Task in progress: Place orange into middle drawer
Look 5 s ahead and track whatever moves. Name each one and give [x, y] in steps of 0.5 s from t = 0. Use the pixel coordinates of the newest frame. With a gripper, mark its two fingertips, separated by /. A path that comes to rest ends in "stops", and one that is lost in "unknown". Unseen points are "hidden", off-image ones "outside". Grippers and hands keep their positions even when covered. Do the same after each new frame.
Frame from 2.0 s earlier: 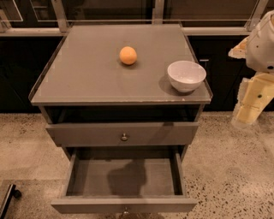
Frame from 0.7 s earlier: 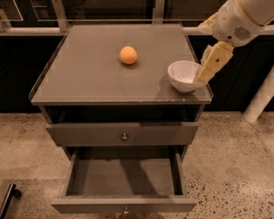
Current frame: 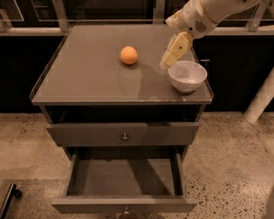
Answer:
cream-fingered robot gripper: [163, 67]/[167, 21] [162, 66]/[167, 20] [159, 64]/[166, 23] [151, 61]/[161, 25] [139, 61]/[147, 26] [130, 63]/[135, 30] [128, 70]/[130, 38] [125, 71]/[127, 40] [122, 70]/[124, 44] [121, 66]/[123, 49] [121, 65]/[122, 50]

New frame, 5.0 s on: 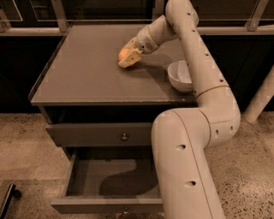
orange: [127, 57] [126, 59] [136, 54] [150, 44] [165, 26] [167, 29] [164, 32] [160, 54] [156, 76] [154, 86] [151, 104]
cream-fingered robot gripper: [121, 65]/[122, 50] [121, 68]/[122, 53] [130, 62]/[132, 46] [143, 51]/[146, 36] [155, 33]/[160, 16] [155, 37]/[161, 19] [151, 40]/[158, 22] [146, 60]/[154, 43] [142, 80]/[151, 65] [139, 91]/[148, 75] [137, 108]/[146, 93]

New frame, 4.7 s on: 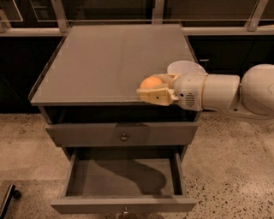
orange: [153, 90] [150, 111] [143, 137] [137, 157] [135, 160] [135, 162] [135, 164] [134, 167] [131, 169] stops
cream-fingered robot gripper: [139, 95]/[148, 79] [137, 115]/[145, 100] [132, 141]/[139, 127] [127, 160]/[133, 148] [125, 162]/[132, 151] [125, 163]/[132, 154] [125, 165]/[131, 157] [125, 167]/[130, 161] [123, 169]/[127, 163] stops

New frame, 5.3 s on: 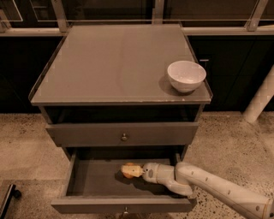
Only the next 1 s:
orange: [129, 171] [124, 176] [110, 190]

